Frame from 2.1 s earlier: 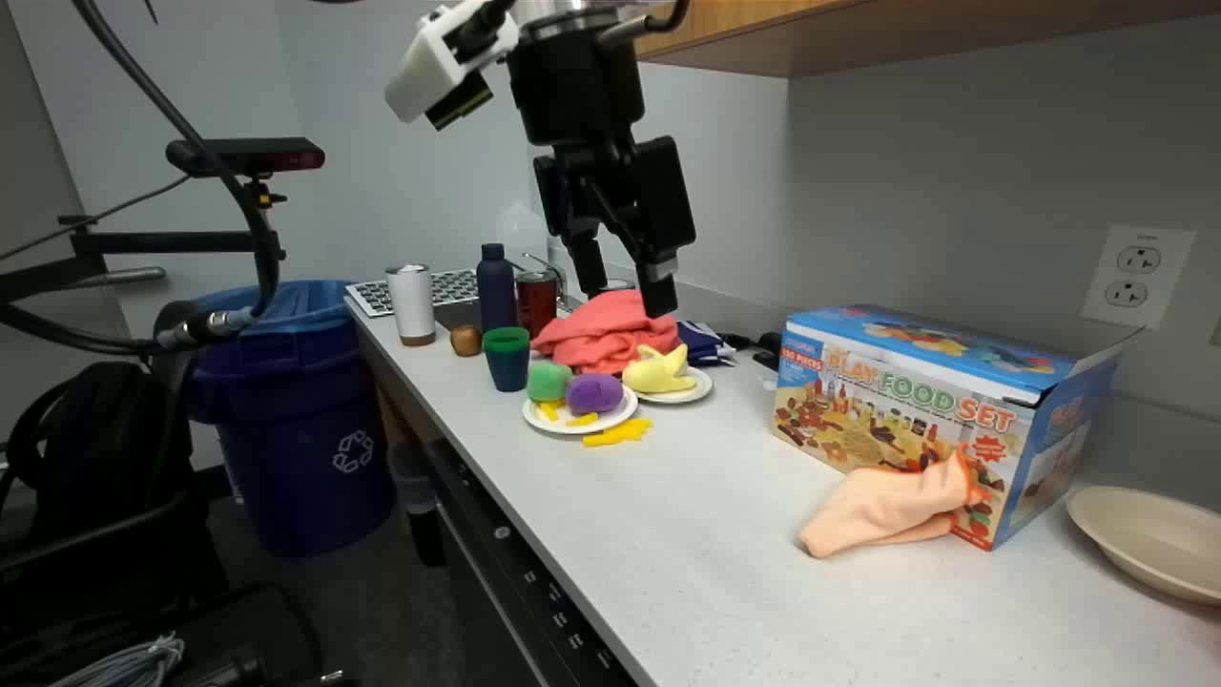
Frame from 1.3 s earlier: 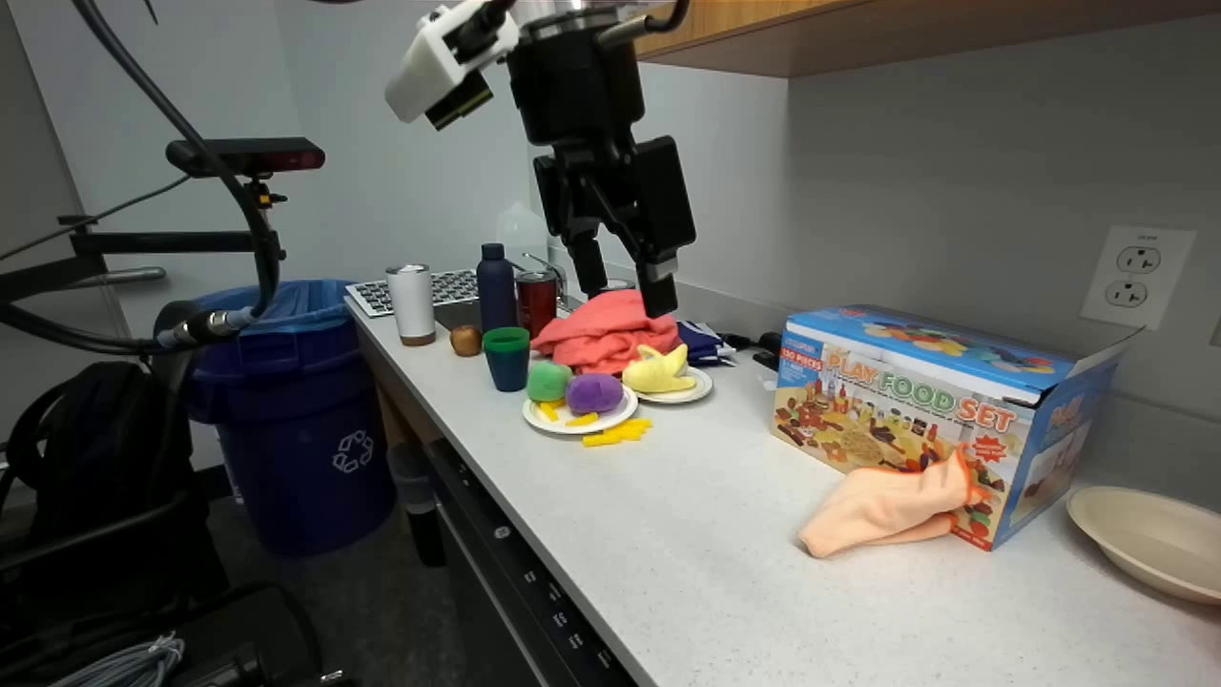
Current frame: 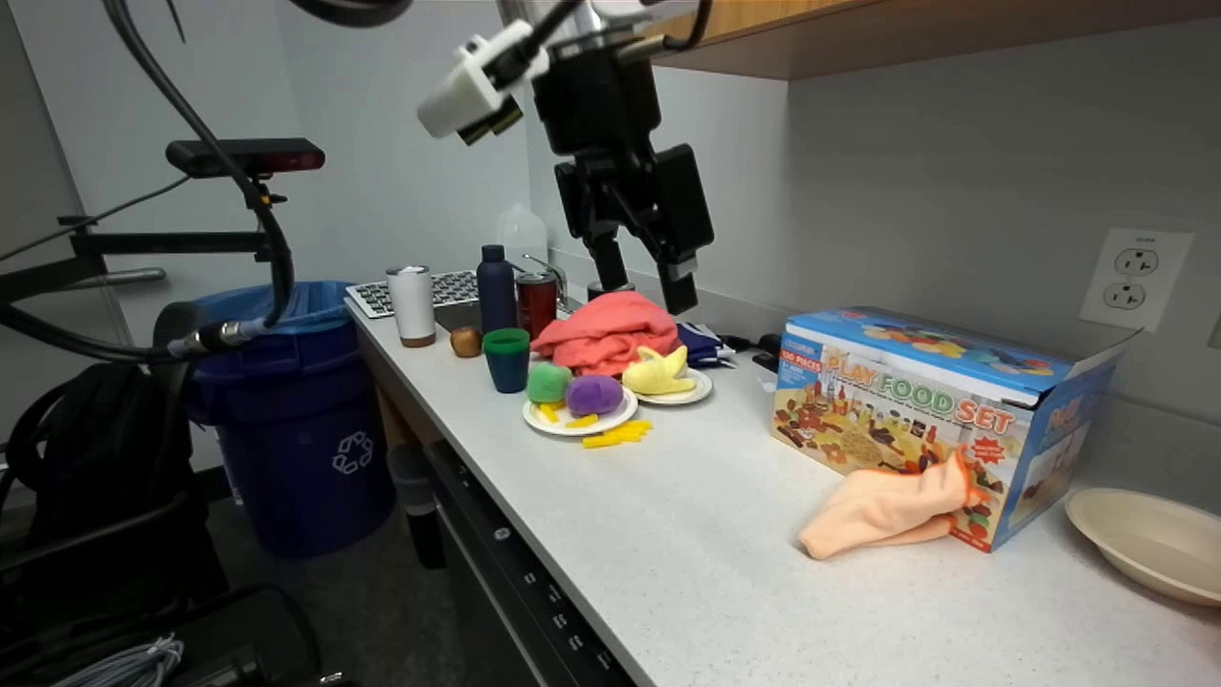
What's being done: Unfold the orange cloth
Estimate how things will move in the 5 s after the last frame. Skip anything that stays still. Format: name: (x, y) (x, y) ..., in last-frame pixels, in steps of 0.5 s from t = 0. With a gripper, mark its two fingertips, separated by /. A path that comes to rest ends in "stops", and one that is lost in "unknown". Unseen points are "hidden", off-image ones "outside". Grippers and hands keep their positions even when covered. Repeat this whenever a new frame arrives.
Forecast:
orange cloth: (889, 506) (889, 506) (889, 506) (889, 506) (889, 506) (889, 506) (889, 507) (890, 518) (895, 536) stops
gripper: (683, 305)/(619, 287) (736, 342)/(678, 322) (773, 356)/(712, 332) (871, 432)/(799, 395) (870, 436)/(798, 398) (894, 506)/(822, 459) (927, 524)/(854, 480) (948, 559)/(872, 513) (965, 588)/(882, 532) (938, 577)/(858, 513) (923, 540)/(847, 486)

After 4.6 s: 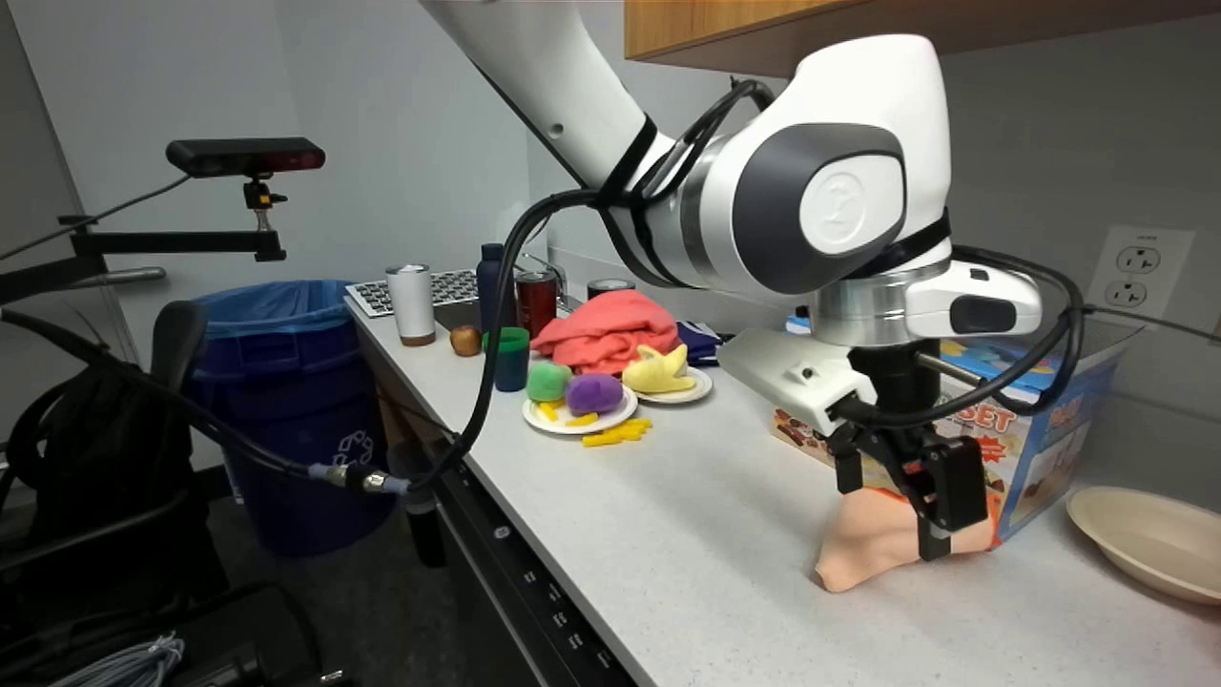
orange cloth: (897, 536) (897, 536) (905, 560) (915, 588) stops
gripper: (934, 555)/(854, 495) (925, 557)/(850, 502) (944, 610)/(869, 553) (952, 671)/(872, 597) (887, 630)/(819, 548) (913, 576)/(836, 501) (925, 580)/(844, 507) (975, 573)/(888, 500) (1049, 635)/(947, 543) (1030, 641)/(960, 576) (997, 607)/(984, 595)

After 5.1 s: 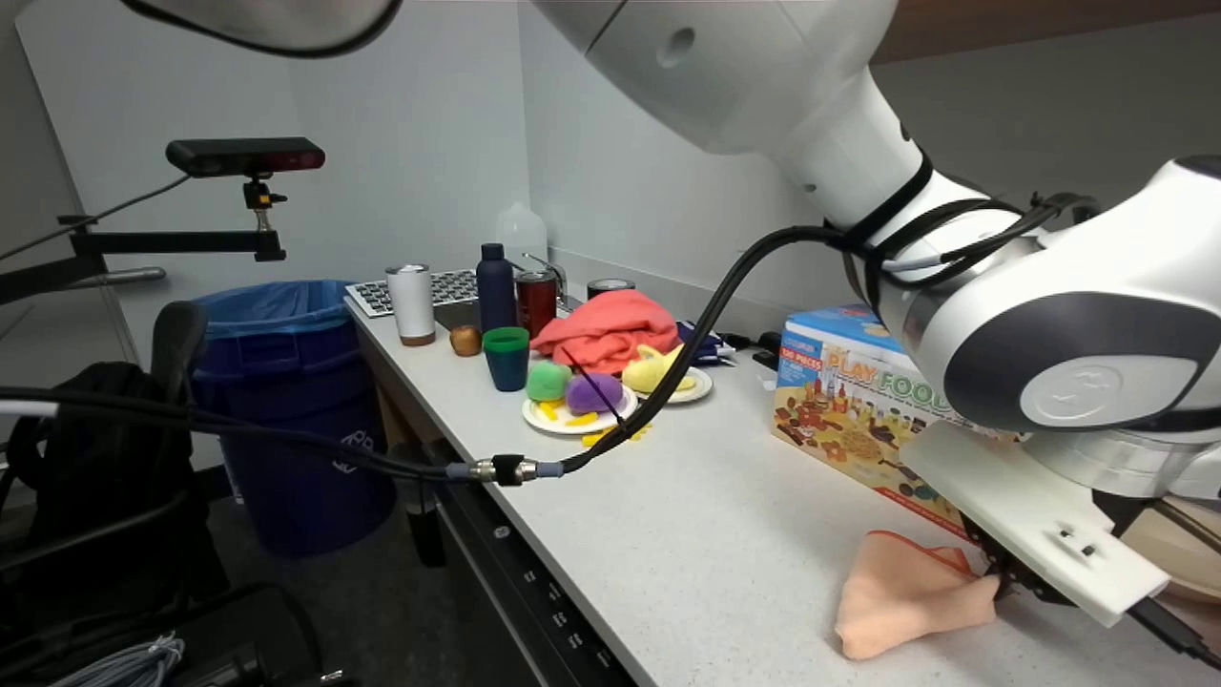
orange cloth: (912, 593) (928, 581) (876, 534) (790, 573) (792, 588) (792, 588) (792, 588) (797, 587) (874, 577) (896, 571) (897, 569)
gripper: (998, 598)/(993, 593) (997, 534)/(992, 530) (884, 461)/(880, 458) (823, 460)/(796, 439) (845, 477)/(770, 419) (879, 541)/(791, 471) (861, 623)/(771, 546) (853, 653)/(763, 578) (938, 637)/(838, 581) (965, 620)/(865, 564) (974, 548)/(874, 500)

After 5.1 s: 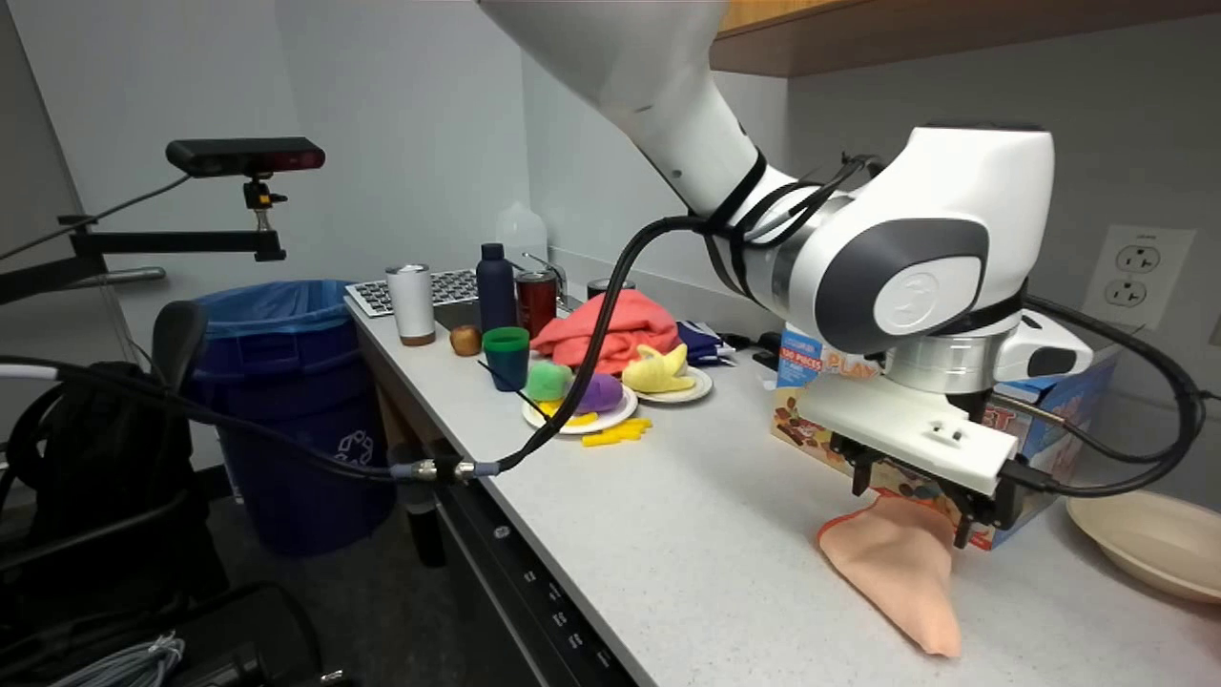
orange cloth: (897, 569) (879, 551) (898, 558) (916, 565) (927, 569) (937, 574) (937, 572) (929, 549) (910, 452) (937, 548) (937, 548)
gripper: (961, 542)/(866, 496) (875, 522)/(811, 489) (913, 527)/(881, 511) (933, 534)/(881, 507) (940, 536)/(885, 509) (963, 540)/(875, 499) (949, 541)/(884, 510) (934, 517)/(921, 512) (958, 373)/(953, 372) (998, 365)/(952, 353) (1027, 392)/(911, 359)

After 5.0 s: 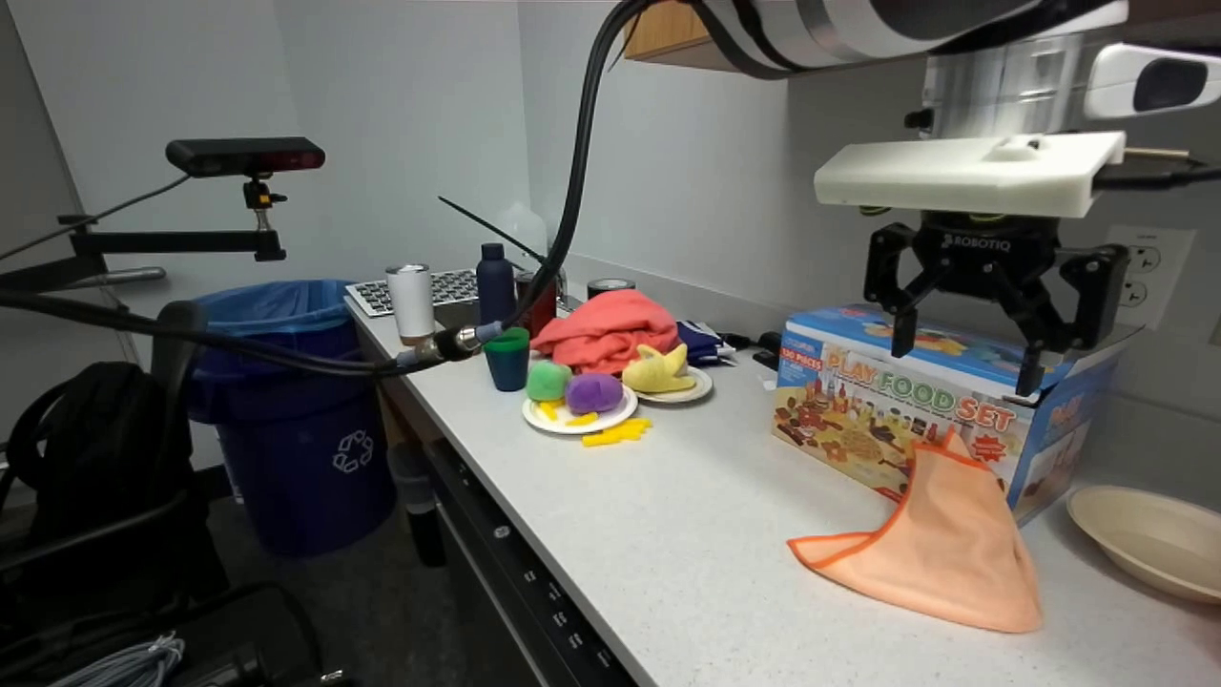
orange cloth: (937, 548) (937, 548) (937, 548) (937, 548) (935, 550) (935, 550) (934, 551) (925, 562) (910, 578) stops
gripper: (1027, 392)/(911, 359) (983, 478)/(878, 435) (930, 564)/(845, 518) (907, 593)/(836, 550) (928, 627)/(834, 561) (973, 587)/(865, 527) (885, 574)/(804, 519) (866, 611)/(789, 547) (855, 627)/(776, 547) (833, 572)/(755, 497) (884, 573)/(800, 513)

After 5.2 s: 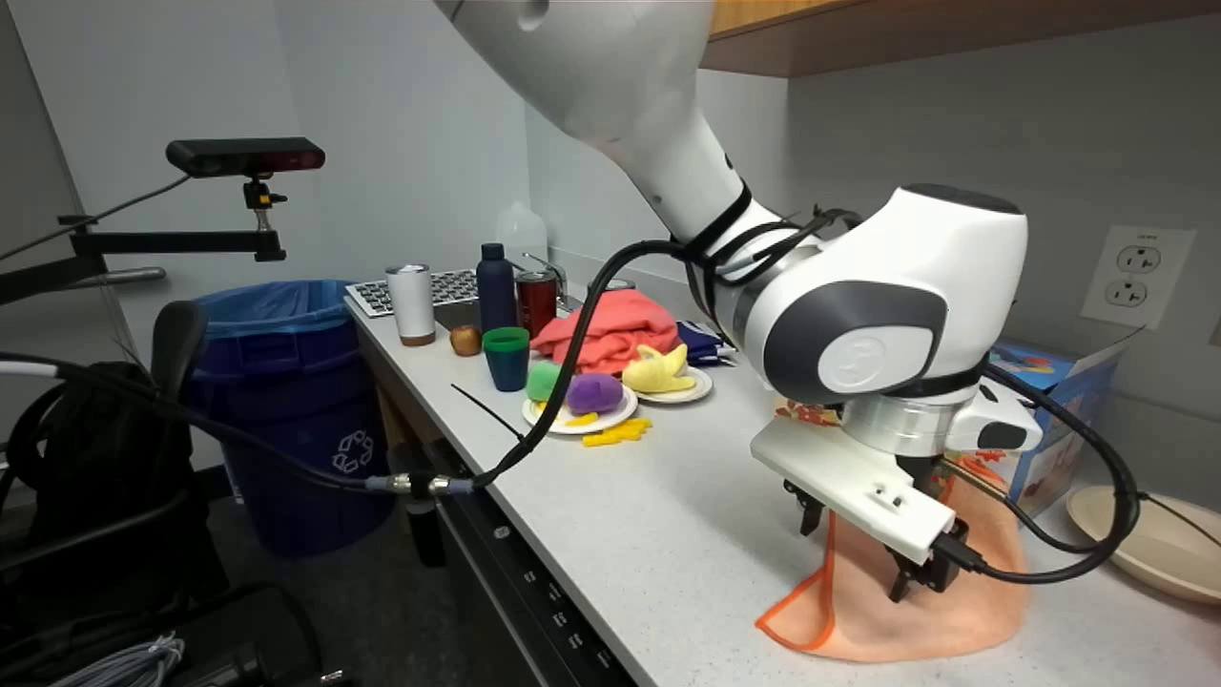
orange cloth: (910, 578) (897, 588) (885, 597) (879, 601) (879, 601) (879, 598) (878, 595) (876, 595) (860, 590) (829, 578) (841, 572)
gripper: (895, 595)/(811, 536) (869, 612)/(795, 540) (799, 602)/(744, 513) (843, 579)/(772, 505) (828, 546)/(755, 493) (822, 543)/(748, 498) (818, 532)/(742, 496) (798, 520)/(724, 490) (784, 528)/(735, 504) (764, 514)/(757, 510) (780, 495)/(775, 493)

